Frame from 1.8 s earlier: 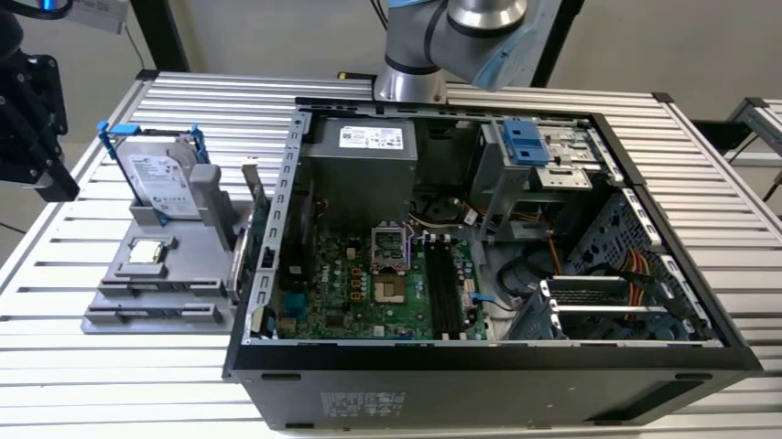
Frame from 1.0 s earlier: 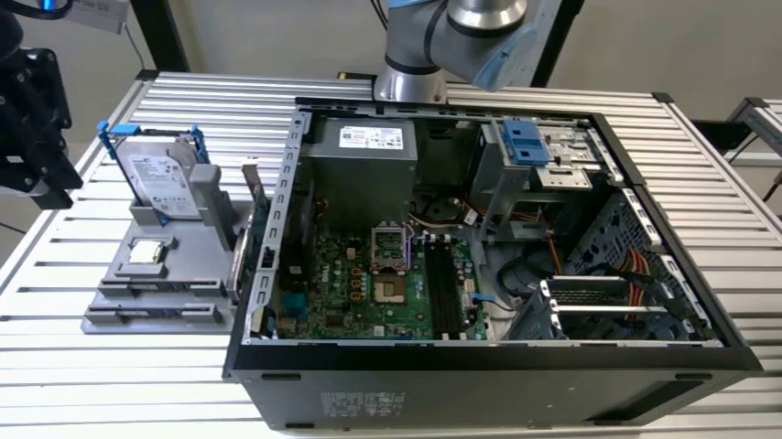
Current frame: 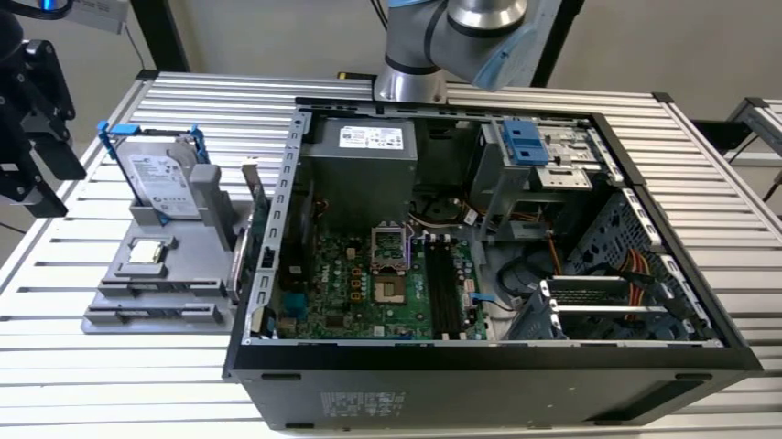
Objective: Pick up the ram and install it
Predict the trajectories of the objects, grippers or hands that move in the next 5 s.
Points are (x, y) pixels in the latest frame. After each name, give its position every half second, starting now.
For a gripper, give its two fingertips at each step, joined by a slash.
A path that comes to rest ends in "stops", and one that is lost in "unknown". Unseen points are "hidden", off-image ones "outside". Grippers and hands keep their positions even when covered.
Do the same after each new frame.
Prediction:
gripper: (75, 147)/(34, 224) (79, 149)/(34, 226) (82, 152)/(35, 228) (85, 156)/(39, 232) (89, 159)/(43, 235) (92, 162)/(48, 238) (92, 163)/(48, 239) (93, 164)/(49, 240) (94, 166)/(50, 242) stops

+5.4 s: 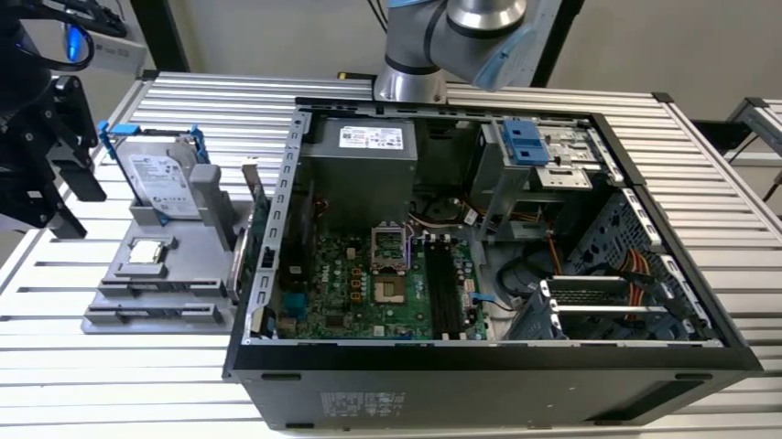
gripper: (97, 171)/(54, 246) (99, 173)/(56, 248) (100, 174)/(57, 249) (100, 175)/(57, 250) (101, 175)/(58, 250) (101, 176)/(59, 251) (102, 178)/(60, 253) (103, 179)/(61, 254) stops

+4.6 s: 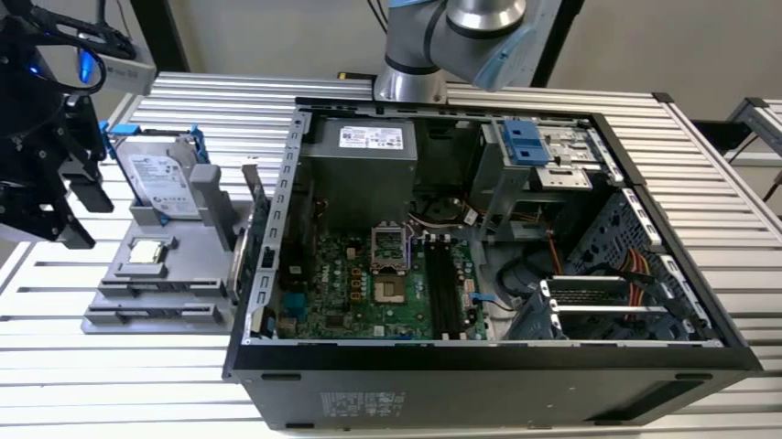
gripper: (105, 182)/(64, 257) (106, 184)/(65, 259) (107, 185)/(66, 260) (108, 187)/(67, 261) (108, 188)/(69, 263) (109, 189)/(70, 264) (110, 191)/(71, 265) (111, 192)/(72, 266) stops

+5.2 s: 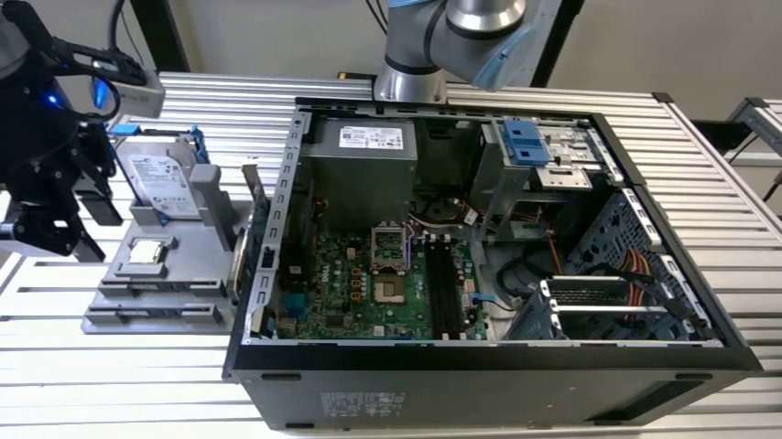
gripper: (114, 197)/(76, 271) (115, 198)/(77, 272) (115, 200)/(78, 273) (116, 201)/(79, 274) (117, 202)/(80, 276) (118, 203)/(81, 277) (119, 205)/(82, 278) (119, 206)/(83, 279) stops

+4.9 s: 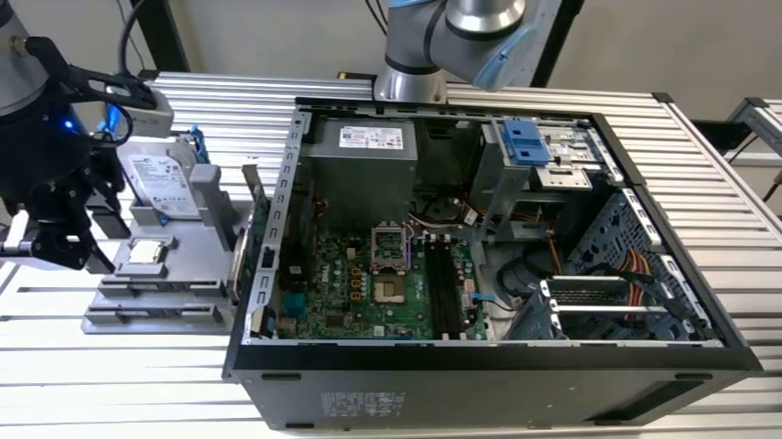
gripper: (122, 211)/(87, 283) (123, 212)/(88, 285) (124, 214)/(89, 286) (125, 215)/(91, 288) (126, 217)/(92, 289) (127, 218)/(93, 290) (127, 220)/(94, 292) (128, 221)/(95, 293) (129, 222)/(96, 294) stops

